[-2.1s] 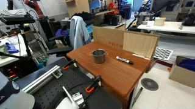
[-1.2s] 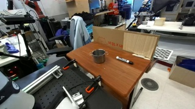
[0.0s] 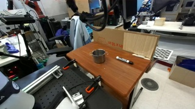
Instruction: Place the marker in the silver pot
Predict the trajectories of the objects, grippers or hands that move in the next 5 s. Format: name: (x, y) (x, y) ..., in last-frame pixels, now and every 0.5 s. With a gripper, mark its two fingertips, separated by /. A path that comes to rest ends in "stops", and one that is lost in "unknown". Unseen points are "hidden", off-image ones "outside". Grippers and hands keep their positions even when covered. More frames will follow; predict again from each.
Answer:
gripper: (127, 28)/(117, 19) (139, 41)/(135, 28) (137, 48)/(138, 36) (128, 52)/(131, 42) (127, 52)/(129, 41) (127, 52)/(130, 42) (125, 60)/(131, 50) (125, 66)/(131, 57) (126, 66)/(132, 58) (126, 66)/(132, 59) (129, 63)/(131, 61)

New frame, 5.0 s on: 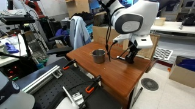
black and white marker: (125, 60) (126, 58) (126, 50) (121, 41) (109, 40) (105, 41) (102, 44) (101, 47) (102, 49) (102, 50) (101, 53)
gripper: (129, 63)/(131, 61) (130, 62)/(131, 61) (131, 53)/(132, 52) (126, 43)/(127, 41) (112, 41)/(112, 40) (111, 40)/(111, 39) (106, 44)/(106, 43) (106, 47)/(106, 46) (108, 49)/(107, 47) (107, 50)/(107, 48) (107, 52)/(106, 51)

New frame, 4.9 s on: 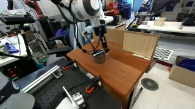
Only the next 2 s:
gripper: (107, 52)/(106, 51) (107, 53)/(106, 50) (109, 49)/(108, 44) (110, 38)/(109, 33) (110, 39)/(109, 34)

